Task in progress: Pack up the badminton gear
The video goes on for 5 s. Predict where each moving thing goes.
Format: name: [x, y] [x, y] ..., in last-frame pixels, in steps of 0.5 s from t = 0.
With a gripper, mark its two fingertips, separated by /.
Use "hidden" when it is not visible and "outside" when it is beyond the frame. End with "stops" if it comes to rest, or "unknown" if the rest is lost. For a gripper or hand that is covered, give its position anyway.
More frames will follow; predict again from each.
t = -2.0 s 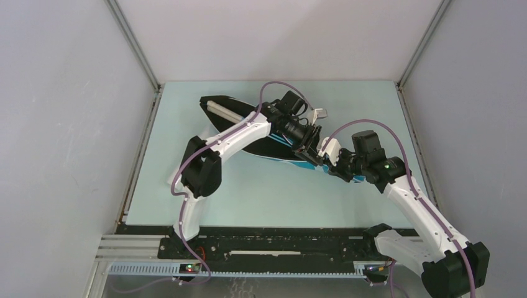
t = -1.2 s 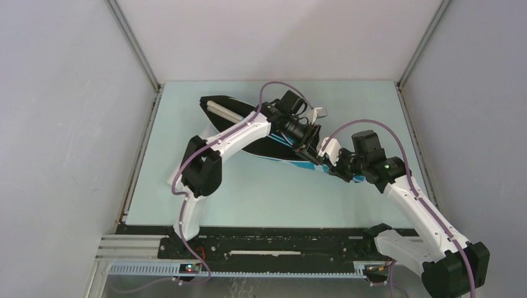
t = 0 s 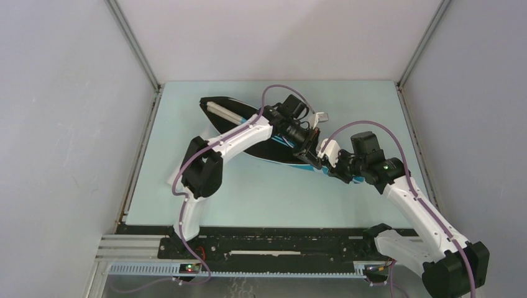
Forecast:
robot's left gripper: [321, 168]/[321, 168] [320, 167]/[320, 167] [316, 166]/[316, 166] [314, 164]/[314, 164] [311, 160]/[311, 160] [310, 158]/[310, 158] [293, 149]/[293, 149] [284, 143]/[290, 150] [306, 152]/[313, 159] [316, 153]/[321, 158] [315, 157]/[320, 162]
robot's right gripper: [330, 172]/[330, 172] [330, 171]/[330, 171] [330, 172]/[330, 172] [330, 171]/[330, 171] [330, 171]/[330, 171] [332, 170]/[332, 170] [341, 171]/[341, 171] stops

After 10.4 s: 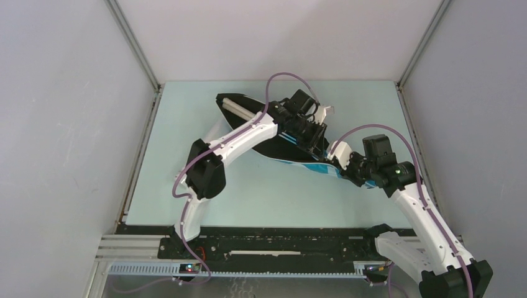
robot's left gripper: [322, 158]/[324, 159] [323, 159]/[323, 159] [318, 155]/[318, 155] [303, 149]/[303, 149] [274, 133]/[274, 133] [269, 128]/[276, 131] [281, 137]/[291, 142] [283, 141]/[292, 146] [282, 142]/[288, 146] [282, 141]/[286, 143] [283, 139]/[286, 141]

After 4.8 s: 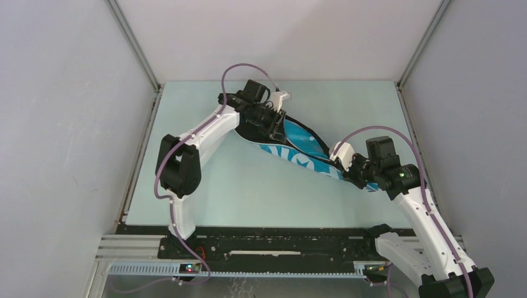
blue racket bag: [298, 143] [298, 143] [299, 144] [300, 144] [302, 144] [305, 146] [307, 147] [326, 136] [347, 123] [344, 128] [310, 101]
white shuttlecock tube: [206, 149] [206, 149] [207, 150] [208, 150] [208, 150] [209, 150] [211, 150] [234, 128] [271, 93] [252, 96] [243, 96]
robot's left gripper: [283, 138]/[287, 140] [283, 140]/[285, 142] [283, 140]/[283, 140] [278, 133]/[278, 133] [265, 121]/[265, 121] [240, 111]/[240, 111] [218, 99]/[218, 99] [234, 86]/[234, 86] [248, 81]/[257, 87] [243, 83]/[258, 94] [203, 68]/[225, 77]
robot's right gripper: [345, 176]/[345, 176] [345, 176]/[345, 176] [346, 175]/[346, 175] [348, 173]/[348, 173] [353, 175]/[353, 175] [354, 176]/[354, 176] [355, 176]/[355, 176] [370, 167]/[370, 167] [375, 166]/[375, 166] [366, 155]/[366, 155] [352, 131]/[352, 131]

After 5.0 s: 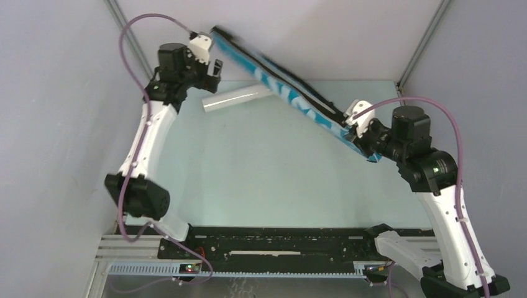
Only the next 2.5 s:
blue racket bag: [306, 99] [275, 124] [262, 137] [275, 135] [277, 141] [278, 146]
robot's left gripper: [199, 68]/[221, 78] [168, 76]/[198, 87] [177, 88]/[204, 97] [182, 96]/[208, 105] [182, 99]/[208, 103] [174, 111]/[201, 113]
robot's right gripper: [347, 133]/[347, 133] [310, 161]/[310, 161] [313, 148]/[313, 148] [315, 166]/[317, 146] [309, 169]/[318, 146] [333, 128]/[356, 119]

